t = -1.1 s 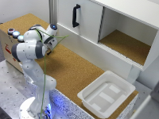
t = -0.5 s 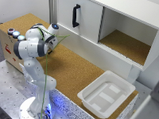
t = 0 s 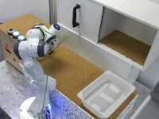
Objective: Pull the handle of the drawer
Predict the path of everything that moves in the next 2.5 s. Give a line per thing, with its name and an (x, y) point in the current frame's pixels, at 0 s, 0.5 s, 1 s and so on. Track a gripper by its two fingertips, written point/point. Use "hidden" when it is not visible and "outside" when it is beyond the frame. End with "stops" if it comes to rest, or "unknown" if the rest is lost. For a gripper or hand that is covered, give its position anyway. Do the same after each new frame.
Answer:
wooden drawer with black handle: hidden hidden (37, 47) (39, 49) (40, 50) (42, 51)
gripper: (47, 46)/(46, 44) (50, 47)/(49, 46) (53, 49)/(51, 47) (55, 50)/(53, 49) (57, 52)/(55, 50) (58, 52)/(57, 51)

